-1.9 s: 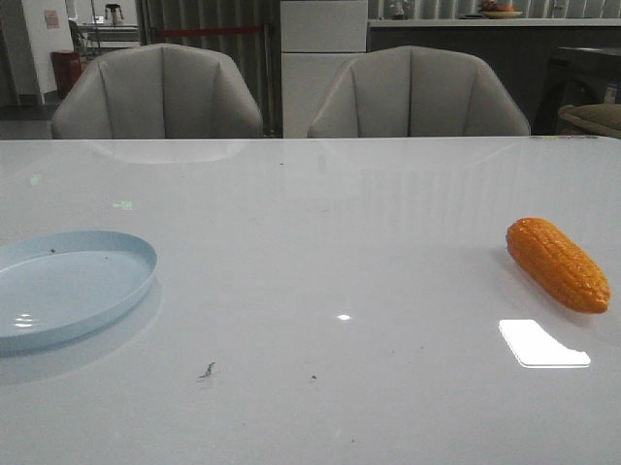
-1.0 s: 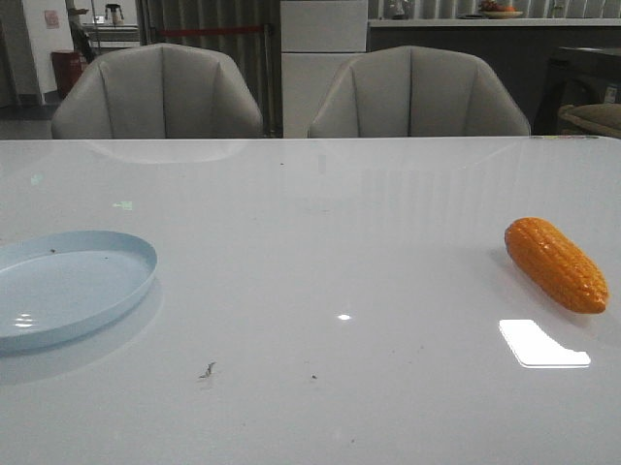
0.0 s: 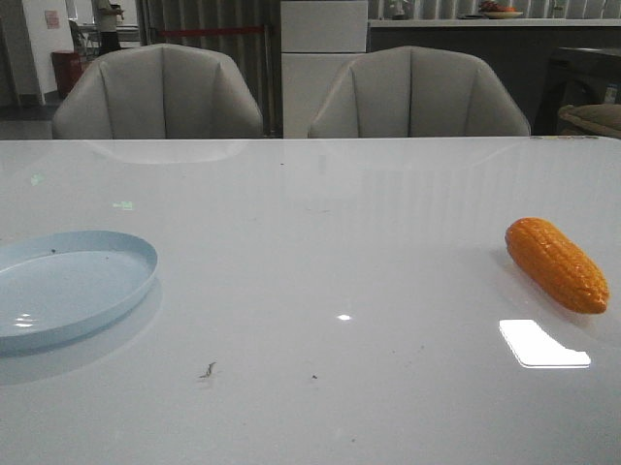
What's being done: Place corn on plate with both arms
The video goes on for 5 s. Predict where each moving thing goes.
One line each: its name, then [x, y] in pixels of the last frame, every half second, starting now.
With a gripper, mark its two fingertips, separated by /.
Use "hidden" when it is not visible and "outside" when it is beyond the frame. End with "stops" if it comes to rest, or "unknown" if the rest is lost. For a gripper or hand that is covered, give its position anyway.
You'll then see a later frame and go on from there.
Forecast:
light blue plate: [45, 290] [45, 290] [45, 290] [45, 290] [45, 290] [45, 290] [78, 262] [171, 221] [264, 226] [285, 259] [292, 275]
robot's left gripper: outside outside outside outside outside outside outside [88, 199]/[100, 195] [193, 221]/[205, 218] [209, 276]/[220, 273] [202, 241]/[240, 232]

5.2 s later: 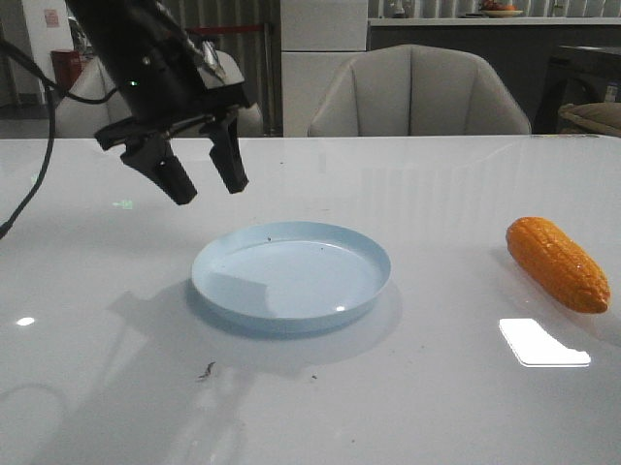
orange corn cob: [557, 264] [557, 264] [557, 264] [557, 264] [557, 264] [559, 264] [564, 263] [470, 264] [376, 266] [302, 267] [301, 266]
robot's left gripper: [199, 209]/[241, 199] [138, 15]/[173, 10] outside outside outside stops
robot's right gripper: outside outside outside outside [581, 88]/outside [545, 203]/[594, 204] [542, 215]/[588, 216] [383, 94]/[425, 93] [267, 184]/[310, 177] [256, 195]/[309, 186] outside

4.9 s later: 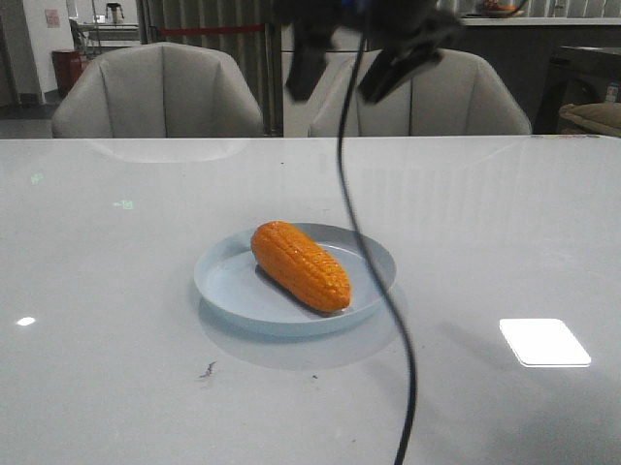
robot's right gripper: [324, 19]/[385, 31] outside outside outside outside outside outside outside outside outside outside

